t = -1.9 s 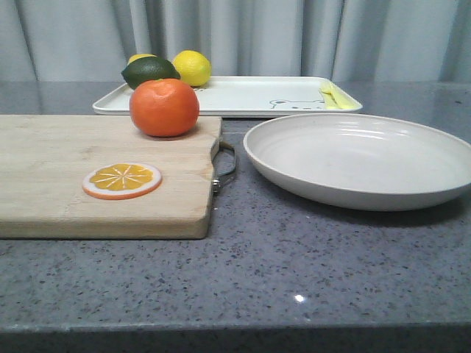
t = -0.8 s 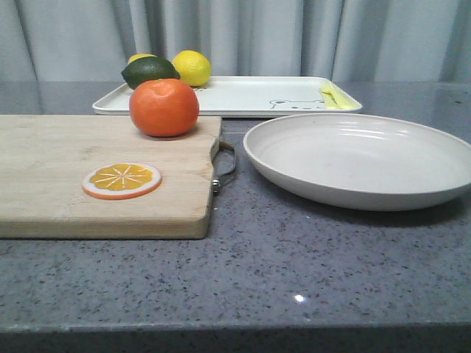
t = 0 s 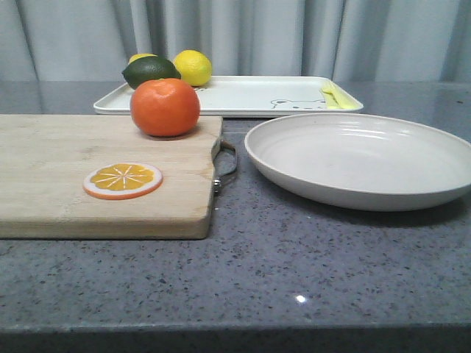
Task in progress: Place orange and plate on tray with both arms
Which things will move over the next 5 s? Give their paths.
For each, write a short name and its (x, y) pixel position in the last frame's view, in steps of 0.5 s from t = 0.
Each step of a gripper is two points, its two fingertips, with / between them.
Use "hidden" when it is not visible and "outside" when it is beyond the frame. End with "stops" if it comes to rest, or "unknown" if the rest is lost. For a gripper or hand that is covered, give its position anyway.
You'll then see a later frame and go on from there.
whole orange: (164, 107) (164, 107) (164, 107) (164, 107) (164, 107) (164, 107) (164, 107) (163, 107) (164, 100) (243, 50) (342, 88)
robot's left gripper: outside outside outside outside outside (144, 37)/(181, 40) (149, 86)/(185, 93) (154, 120)/(189, 127) (158, 122)/(186, 127) (229, 64)/(260, 65) (328, 108)/(368, 117)

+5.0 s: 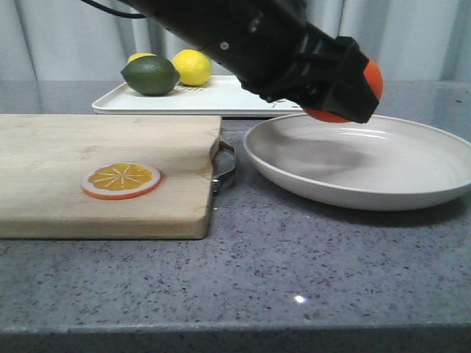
whole orange: (342, 88) (342, 110) (341, 113) (337, 132) stops
robot's left gripper: (328, 108)/(368, 117) (329, 129)/(371, 140) (329, 129)/(371, 141) (323, 142)/(373, 160) (318, 73)/(372, 89) outside outside outside stops
robot's right gripper: outside outside outside outside outside outside outside outside outside (449, 69)/outside (430, 132)/outside

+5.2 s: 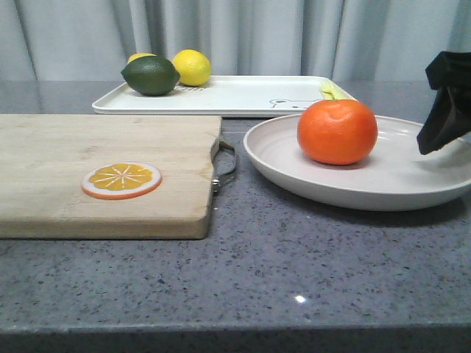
whole orange: (337, 132) (337, 132) (336, 133) (330, 129) (297, 69) (264, 16) (251, 47) (240, 73) (238, 75) stops
round white plate: (361, 160) (361, 160) (362, 162) (357, 157) (319, 92) (279, 34) (263, 62) (251, 85) (249, 86) stops
robot's right gripper: (428, 146)/outside (429, 156)/outside (444, 164)/(458, 167) (443, 153)/(448, 155) (418, 35)/(422, 37) (337, 31)/(340, 33) (307, 66)/(309, 67) (301, 88)/(304, 90) (299, 89)/(302, 90) (298, 93)/(301, 94) (297, 92)/(301, 94)

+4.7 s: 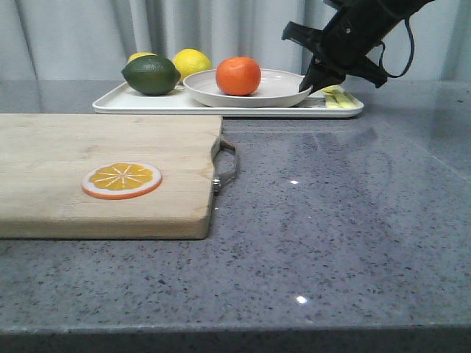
robot's right gripper: (298, 93)/(301, 94) (293, 90)/(304, 96) (319, 15)/(338, 22) outside outside outside stops

